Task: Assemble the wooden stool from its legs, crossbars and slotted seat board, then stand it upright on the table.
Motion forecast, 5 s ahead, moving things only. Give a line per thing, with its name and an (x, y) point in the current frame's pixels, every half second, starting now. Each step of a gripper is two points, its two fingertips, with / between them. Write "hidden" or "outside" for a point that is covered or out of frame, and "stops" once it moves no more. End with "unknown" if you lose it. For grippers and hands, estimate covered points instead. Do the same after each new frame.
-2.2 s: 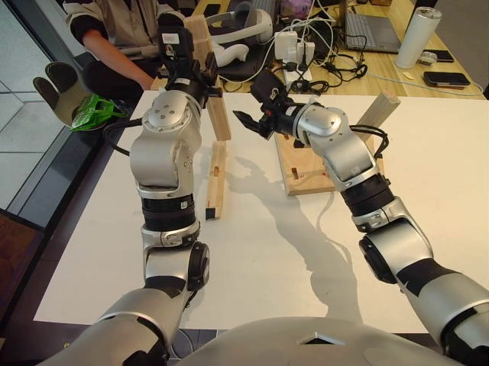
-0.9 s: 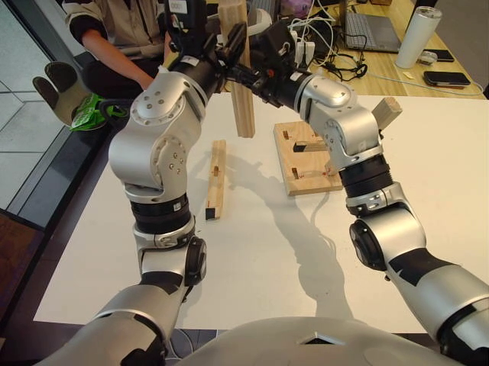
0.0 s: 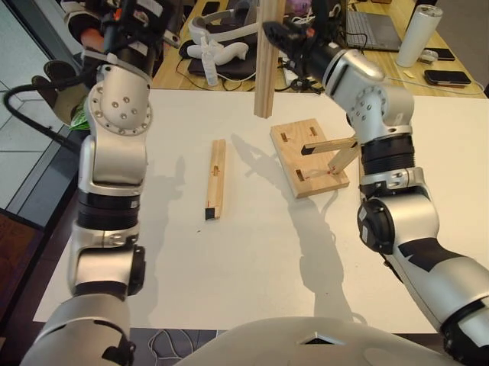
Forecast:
wooden stool leg: (269, 42) (257, 26) (254, 44) (270, 50) (256, 57) (254, 52) (256, 53) hidden (126, 52) (155, 60) (152, 59)
slotted wooden seat board: (309, 158) (310, 158) (309, 158) (309, 158) (309, 158) (309, 158) (309, 158) (309, 158) (309, 158) (309, 158) (297, 161)
wooden stool leg: (369, 134) (370, 134) (369, 134) (369, 134) (369, 134) (369, 134) (369, 134) (369, 134) (369, 134) (369, 134) (343, 145)
short crossbar with black ends: (331, 146) (331, 146) (331, 146) (331, 146) (331, 146) (331, 146) (331, 146) (331, 146) (331, 146) (331, 146) (302, 150)
left gripper: (145, 0)/(180, 0) (201, 1)/(227, 29) (212, 11)/(230, 43) (273, 37)/(278, 72) (303, 56)/(307, 82) (304, 64)/(306, 82) (308, 70)/(310, 84) (198, 26)/(216, 31) (86, 0)/(116, 0) (98, 3)/(124, 0) (102, 1)/(128, 0)
right gripper: (263, 25)/(272, 21) (257, 4)/(268, 3) (254, 0)/(264, 0) (248, 0)/(258, 0) (234, 12)/(246, 8) (233, 2)/(244, 0) (239, 7)/(250, 3) outside (463, 50)/(469, 32) (390, 100)/(410, 92) (339, 122)/(362, 117)

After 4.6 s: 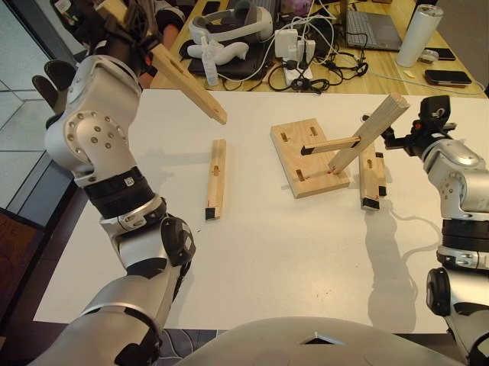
wooden stool leg: (164, 63) (149, 59) (179, 92) (220, 134) (236, 139) (234, 135) (240, 140) (241, 141) (238, 146) stops
slotted wooden seat board: (309, 158) (294, 162) (291, 163) (290, 163) (290, 163) (291, 163) (291, 164) (284, 165) (280, 167) stops
wooden stool leg: (369, 134) (336, 148) (329, 151) (329, 151) (330, 152) (330, 151) (331, 152) (323, 153) (320, 155) stops
short crossbar with black ends: (331, 146) (295, 151) (288, 153) (288, 153) (289, 153) (289, 153) (290, 154) (281, 156) (279, 158) stops
left gripper: (115, 4)/(138, 0) (99, 1)/(125, 0) (133, 44)/(156, 41) (181, 98)/(199, 93) (206, 102)/(223, 98) (208, 97)/(226, 94) (215, 102)/(231, 99) (221, 103)/(237, 101) (218, 109)/(234, 107) (219, 112)/(235, 110) (219, 113)/(235, 112)
right gripper: (365, 117)/(390, 112) (333, 123)/(355, 118) (328, 123)/(351, 119) (331, 122)/(353, 119) (333, 119)/(355, 117) (334, 115)/(357, 114) (335, 115)/(358, 113) (336, 112)/(363, 108) (336, 47)/(381, 39) (322, 44)/(370, 27) (307, 81)/(351, 56)

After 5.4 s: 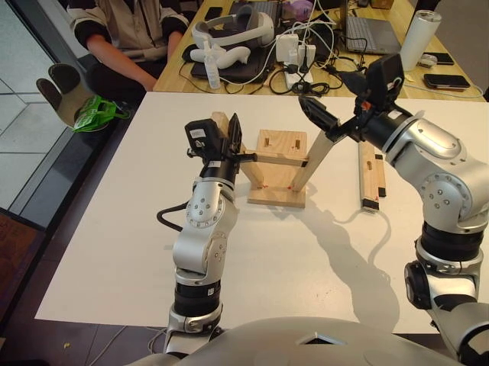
wooden stool leg: (238, 149) (237, 149) (237, 149) (243, 150) (259, 152) (259, 152) (259, 152) (257, 153) (258, 153) (256, 149) (254, 145)
slotted wooden seat board: (280, 168) (279, 167) (279, 167) (281, 165) (287, 162) (287, 162) (287, 162) (285, 162) (286, 164) (285, 161) (284, 158)
wooden stool leg: (318, 156) (317, 156) (317, 156) (323, 152) (336, 144) (336, 144) (336, 144) (333, 145) (333, 146) (332, 143) (331, 140)
short crossbar with black ends: (277, 159) (276, 159) (276, 159) (282, 157) (296, 154) (296, 154) (296, 154) (294, 156) (295, 156) (293, 153) (291, 151)
left gripper: (219, 114)/(235, 113) (198, 73)/(220, 68) (193, 42)/(222, 45) (205, 28)/(239, 40) (205, 19)/(233, 14) (176, 4)/(203, 0) (176, 4)/(204, 0) (182, 4)/(209, 0) (192, 9)/(219, 2) (197, 20)/(218, 15) (200, 27)/(218, 23)
right gripper: (300, 97)/(339, 72) (299, 97)/(339, 72) (298, 96)/(339, 72) (297, 91)/(339, 66) (291, 81)/(337, 55) (279, 126)/(308, 110) (274, 120)/(303, 103) (272, 162)/(295, 147) (280, 153)/(307, 143) (277, 146)/(302, 136) (274, 140)/(298, 130)

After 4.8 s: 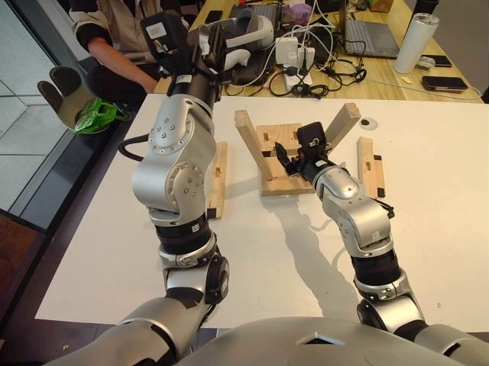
wooden stool leg: (254, 146) (253, 144) (251, 143) (252, 142) (256, 144) (263, 149) (265, 150) (266, 147) stops
slotted wooden seat board: (284, 159) (285, 158) (285, 157) (287, 158) (291, 159) (296, 163) (298, 165) (299, 163) (298, 160) (297, 160) (296, 163)
wooden stool leg: (331, 140) (330, 141) (330, 141) (332, 142) (336, 145) (342, 149) (345, 152) (347, 150) (346, 146) (345, 146) (343, 150)
short crossbar with black ends: (292, 151) (291, 151) (290, 150) (291, 151) (295, 153) (301, 158) (303, 160) (305, 158) (305, 153) (304, 153) (301, 156)
left gripper: (200, 27)/(218, 23) outside outside outside outside (251, 70)/(274, 75) (233, 75)/(260, 81) (163, 47)/(193, 50) (104, 55)/(132, 54) (112, 135)/(134, 133) (202, 139)/(220, 141)
right gripper: (275, 142)/(300, 132) (271, 136)/(297, 128) (267, 131)/(294, 124) (269, 132)/(296, 125) (273, 133)/(300, 126) (280, 136)/(306, 130) (281, 137)/(308, 130) (283, 84)/(314, 78) (341, 60)/(373, 59) (414, 146)/(437, 151) (365, 153)/(384, 150)

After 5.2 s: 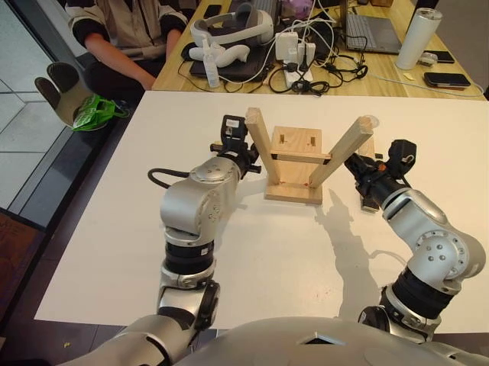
wooden stool leg: (263, 146) (261, 148) (264, 156) (268, 155) (292, 164) (347, 178) (364, 171) (374, 143) (373, 116) stops
slotted wooden seat board: (295, 164) (293, 164) (292, 165) (286, 163) (292, 169) (303, 186) (297, 191) (306, 187) (325, 183) stops
wooden stool leg: (342, 152) (340, 151) (339, 146) (340, 139) (346, 136) (349, 128) (336, 123) (322, 110) (308, 109) stops
short crossbar with black ends: (300, 157) (300, 158) (301, 159) (303, 154) (318, 154) (344, 153) (342, 152) (342, 133) (340, 120) stops
left gripper: (238, 141)/(255, 145) (101, 50)/(128, 51) (254, 69)/(274, 75) (214, 28)/(237, 30) (285, 139)/(296, 151) (325, 115)/(340, 128) (290, 74)/(306, 84) (243, 110)/(257, 120) (298, 162)/(303, 180) (324, 161)/(328, 177) (314, 157)/(317, 171)
right gripper: (345, 156)/(363, 150) (390, 148)/(409, 152) (374, 144)/(393, 146) (390, 49)/(419, 46) (342, 233)/(340, 216) (336, 224)/(337, 208) (334, 267)/(331, 247) (325, 197)/(332, 185) (333, 173)/(344, 163) (396, 95)/(415, 92) (437, 101)/(453, 97)

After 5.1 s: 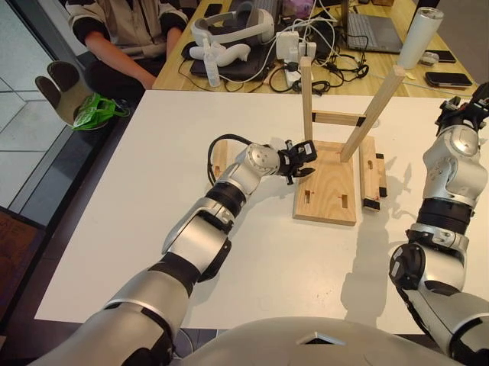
wooden stool leg: (373, 114) (348, 107) (330, 107) stops
slotted wooden seat board: (325, 182) (314, 178) (287, 174) (281, 174) stops
wooden stool leg: (308, 108) (285, 108) (268, 100) stops
short crossbar with black ends: (338, 119) (316, 116) (298, 111) stops
wooden leg with black tip: (369, 172) (369, 172) (369, 172) (364, 171) (357, 169) (351, 167) stops
short crossbar with black ends: (380, 175) hidden hidden hidden hidden (363, 173) (373, 177) (386, 181) (398, 176) (407, 136) (335, 89)
left gripper: (312, 156)/(315, 170) (305, 158)/(307, 173) (291, 156)/(293, 171) (286, 139)/(292, 152) (285, 119)/(295, 130) (283, 99)/(297, 107) (257, 103)/(274, 108) (224, 114)/(243, 114) (202, 120)/(221, 117) (217, 113)/(235, 110) (329, 120)/(348, 131)
right gripper: (445, 102)/(460, 98) (357, 129)/(370, 121) (353, 113)/(370, 111) (354, 129)/(369, 126) (352, 156)/(362, 149) (350, 182)/(354, 172) (361, 185)/(366, 175) (375, 181)/(382, 174) (389, 170)/(396, 165) (399, 130)/(407, 124) (331, 72)/(339, 70)

